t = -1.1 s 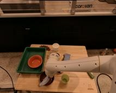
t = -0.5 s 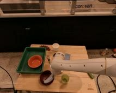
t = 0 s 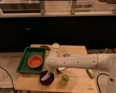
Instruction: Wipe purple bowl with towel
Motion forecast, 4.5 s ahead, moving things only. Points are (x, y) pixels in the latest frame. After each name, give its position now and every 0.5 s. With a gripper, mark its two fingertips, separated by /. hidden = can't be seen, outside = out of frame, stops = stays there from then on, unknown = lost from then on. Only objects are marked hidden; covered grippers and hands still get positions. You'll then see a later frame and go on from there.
light blue towel: (46, 76) (43, 77) (44, 80) (50, 81) (51, 77) (49, 79) (47, 81) (48, 82) (51, 80) (52, 78)
dark purple bowl: (47, 78) (47, 78) (47, 78) (48, 77) (51, 77) stops
robot's right gripper: (51, 71)/(50, 71) (46, 71)/(46, 71) (48, 74)/(47, 73) (53, 75)/(53, 75) (55, 72)/(55, 72) (50, 71)/(50, 70) (49, 74)/(48, 74) (51, 77)/(50, 77) (56, 75)/(55, 75) (56, 72)/(55, 71)

